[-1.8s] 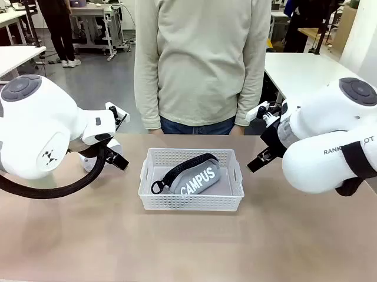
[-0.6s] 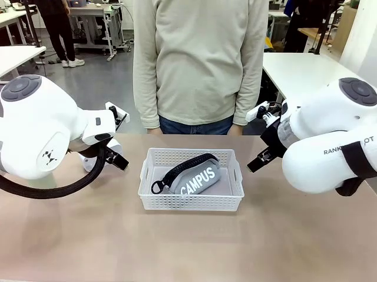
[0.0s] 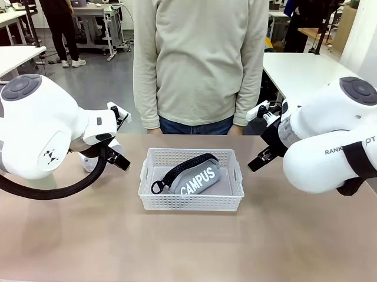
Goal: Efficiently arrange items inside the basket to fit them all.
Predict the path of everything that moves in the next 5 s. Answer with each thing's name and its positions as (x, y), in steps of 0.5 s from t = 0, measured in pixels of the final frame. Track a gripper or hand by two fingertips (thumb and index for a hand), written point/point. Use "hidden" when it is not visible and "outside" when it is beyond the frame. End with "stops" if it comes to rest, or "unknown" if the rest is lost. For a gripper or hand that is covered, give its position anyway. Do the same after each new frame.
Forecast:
gray CAMPUS pencil case: (192, 176) (192, 176) (192, 175) (192, 175) (215, 174) (220, 175) stops
hand on the left: (162, 143)/(157, 153) (161, 143)/(156, 153) (171, 154)/(158, 165) (181, 165)/(160, 177) (219, 162)/(213, 174) (216, 147)/(211, 160) (197, 135)/(190, 147) (162, 141)/(157, 152) (146, 144)/(141, 154) (144, 144)/(140, 154) (156, 144)/(152, 154)
hand on the right: (229, 140)/(232, 150) (230, 140)/(233, 150) (217, 145)/(221, 155) (205, 149)/(209, 160) (212, 139)/(223, 150) (219, 131)/(230, 140) (223, 127)/(232, 135) (221, 134)/(226, 143) (220, 138)/(224, 148) (221, 140)/(225, 149) (230, 141)/(234, 150)
robot's left gripper: (127, 168)/(108, 155) (107, 142)/(88, 133) (15, 101)/(1, 115) outside outside outside outside outside (41, 113)/(13, 114) (71, 124)/(42, 120) (80, 131)/(47, 127)
robot's right gripper: (269, 154)/(250, 167) (287, 142)/(267, 152) (368, 109)/(364, 90) outside outside stops

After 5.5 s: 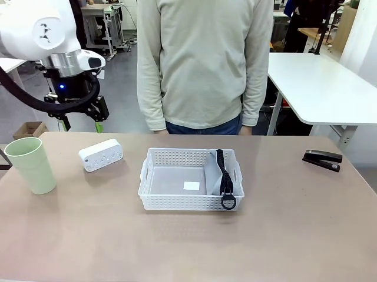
hand on the right: (239, 142)/(242, 151) (234, 142)/(237, 151) (234, 141)/(237, 150) (234, 140)/(237, 150) stops
robot's left gripper: (100, 132)/(70, 129) (106, 130)/(76, 132) (107, 133)/(80, 131) (93, 139)/(84, 128) (87, 139)/(85, 127) (102, 143)/(94, 131) (104, 153)/(96, 140) (105, 160)/(97, 148) (106, 162)/(100, 150) (104, 159)/(103, 157) (105, 161)/(102, 154)

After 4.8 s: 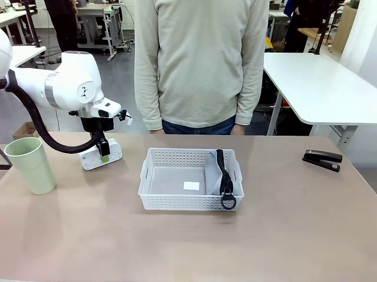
white portable speaker: (100, 154) (98, 153) (69, 119) (57, 105) (87, 108) (157, 124) (182, 158) (182, 172) (181, 181) stops
hand on the left: (165, 144)/(160, 154) (164, 143)/(159, 153) (163, 143)/(158, 153) (164, 144)/(158, 154) (165, 144)/(160, 154) (166, 144)/(161, 154) (167, 144)/(162, 154) (169, 144)/(165, 154) (174, 144)/(169, 154) (178, 144)/(173, 154) (178, 142)/(173, 152)
hand on the right: (231, 140)/(234, 150) (230, 140)/(233, 150) (230, 140)/(233, 150) (230, 140)/(233, 150) (231, 140)/(234, 150) (232, 140)/(235, 150) (232, 140)/(235, 150) (234, 141)/(237, 151) (238, 142)/(241, 151) (242, 144)/(245, 153) (243, 143)/(245, 153)
robot's left gripper: (105, 161)/(102, 154) (104, 161)/(100, 154) (79, 127)/(74, 122) (68, 114)/(63, 109) (93, 112)/(88, 106) (173, 139)/(166, 130) (190, 169)/(185, 160) (187, 181)/(183, 171) (186, 192)/(182, 182) (186, 193)/(180, 177) (186, 181)/(179, 164)

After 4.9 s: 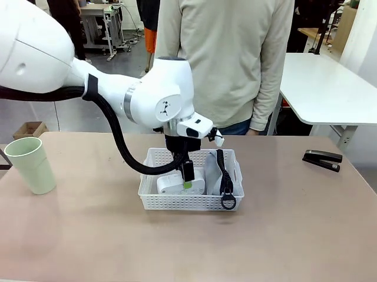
white portable speaker: (181, 183) (181, 183) (181, 183) (183, 182) (190, 181) (197, 179) (201, 179) stops
hand on the left: (180, 143)/(175, 153) (172, 139)/(167, 150) (178, 125)/(181, 133) (173, 169)/(158, 188) (163, 157)/(153, 173) (154, 146)/(147, 159) (148, 145)/(144, 155) (145, 147)/(141, 157) (148, 146)/(144, 156) (156, 145)/(151, 155) (164, 145)/(159, 155)
hand on the right: (244, 145)/(247, 154) (236, 139)/(237, 149) (204, 110)/(203, 118) (180, 156)/(192, 177) (197, 149)/(206, 166) (215, 143)/(220, 155) (220, 140)/(223, 150) (218, 140)/(221, 149) (220, 140)/(223, 150) (225, 141)/(228, 150) (230, 141)/(233, 150)
robot's left gripper: (187, 187)/(180, 170) (163, 124)/(157, 113) (69, 85)/(67, 95) (0, 95)/(9, 117) (23, 83)/(28, 104) (20, 85)/(25, 106) stops
robot's right gripper: outside outside outside outside outside outside outside outside (371, 123)/(357, 129) (369, 131)/(358, 144) (357, 140)/(340, 148)

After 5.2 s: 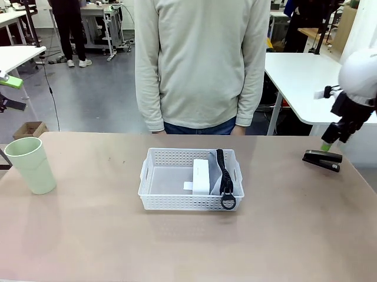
black stapler: (323, 160) (323, 160) (323, 160) (323, 160) (323, 160) (323, 160) (323, 160) (323, 160) (324, 159) (339, 148) (366, 129)
robot's right gripper: (343, 142)/(325, 149) (335, 148)/(316, 154) (332, 149)/(316, 158) (328, 148)/(317, 159) (327, 150)/(317, 162) (327, 156)/(317, 168) (321, 163)/(319, 166) (320, 164)/(320, 164) (322, 161)/(319, 166) (338, 150)/(334, 155) (371, 136)/(366, 140)

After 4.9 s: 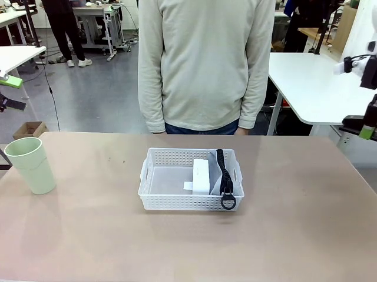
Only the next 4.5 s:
black stapler: (366, 128) (363, 132) (346, 125) (232, 124) (194, 146) (192, 148) (179, 164) (172, 168) (171, 170) (172, 171)
robot's right gripper: (369, 135)/(365, 138) (366, 137)/(361, 141) (337, 127)/(330, 130) (236, 128)/(226, 130) (198, 148)/(187, 153) (196, 151)/(187, 157) (181, 166)/(174, 172) (174, 171)/(167, 176) (172, 173)/(165, 177) (174, 175)/(167, 179)

